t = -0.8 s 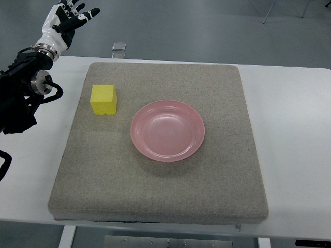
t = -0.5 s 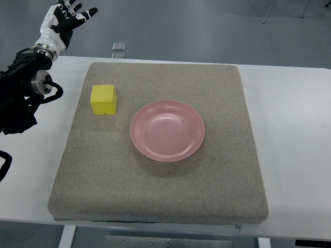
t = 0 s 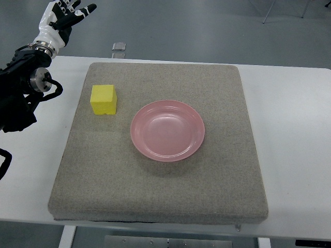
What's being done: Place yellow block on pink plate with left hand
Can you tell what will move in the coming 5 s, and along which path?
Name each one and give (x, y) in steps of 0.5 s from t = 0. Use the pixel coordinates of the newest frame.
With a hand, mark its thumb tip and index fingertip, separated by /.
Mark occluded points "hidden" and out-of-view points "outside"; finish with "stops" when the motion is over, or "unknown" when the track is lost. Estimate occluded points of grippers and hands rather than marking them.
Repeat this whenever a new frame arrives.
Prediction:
yellow block: (104, 100) (104, 100) (104, 100) (104, 100) (104, 100) (104, 100) (104, 100) (104, 100) (103, 100) (103, 101) (121, 102)
white and black robot hand: (96, 6)/(74, 0) (98, 7)/(76, 0) (115, 22)/(98, 0) (126, 57)/(126, 19) (121, 81)/(136, 44) (95, 99)/(121, 69) (95, 104)/(121, 74) (95, 108)/(120, 79) (98, 109)/(117, 90) (102, 108)/(115, 95) (120, 110)/(133, 98)

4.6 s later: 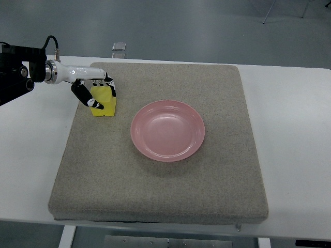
yellow block: (103, 101) (125, 103) (146, 104) (164, 107) (162, 118) (161, 126) (159, 123) (157, 120) stops
white and black robot hand: (103, 108)/(115, 96) (123, 110)/(137, 98) (144, 112)/(159, 100) (161, 116)/(177, 103) (159, 126)/(175, 115) (156, 132)/(172, 121) (144, 118)/(165, 100) (132, 104)/(157, 78) (119, 85)/(137, 56) (107, 61)/(107, 33) (96, 39)/(84, 18)

